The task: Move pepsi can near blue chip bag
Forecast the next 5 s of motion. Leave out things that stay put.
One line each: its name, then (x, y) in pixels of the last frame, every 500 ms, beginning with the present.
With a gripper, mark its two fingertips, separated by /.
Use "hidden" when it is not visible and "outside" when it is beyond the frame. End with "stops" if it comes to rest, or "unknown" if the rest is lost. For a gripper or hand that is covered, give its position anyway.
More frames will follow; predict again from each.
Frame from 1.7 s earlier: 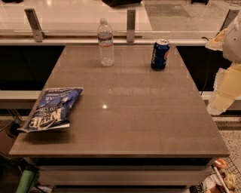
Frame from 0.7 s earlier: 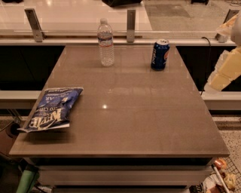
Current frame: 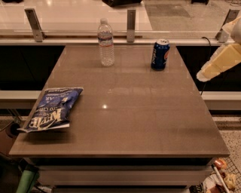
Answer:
white robot gripper with yellow fingers: (201, 77)/(224, 28) (194, 80)/(219, 38) (188, 78)/(215, 40) (182, 72)/(209, 37) (172, 64)/(201, 33) (164, 60)/(192, 32) (161, 58)/(188, 33) (159, 56)/(185, 35) (157, 57)/(181, 38) (153, 57)/(172, 41) (152, 56)/(166, 43)

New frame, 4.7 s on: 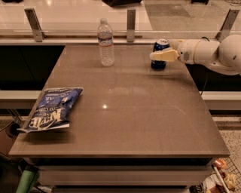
blue Pepsi can: (160, 55) (159, 55) (158, 55) (157, 54) (154, 53) (151, 52) (146, 54) (139, 61) (131, 69) (122, 76) (114, 82)
white robot gripper with yellow fingers: (152, 57)/(168, 42) (152, 55)/(165, 43) (151, 53)/(162, 44) (150, 52)/(159, 44) (147, 51)/(156, 42) (144, 50)/(153, 40) (139, 52)/(149, 41) (132, 61)/(142, 49) (123, 70)/(133, 57) (113, 76)/(124, 63) (104, 83)/(115, 69)

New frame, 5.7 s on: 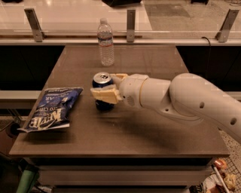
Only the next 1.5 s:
blue Pepsi can: (104, 92) (99, 94) (98, 95) (97, 95)
white robot gripper with yellow fingers: (93, 92)/(105, 78) (88, 95)/(100, 81) (86, 96)/(99, 82) (86, 96)/(98, 82)

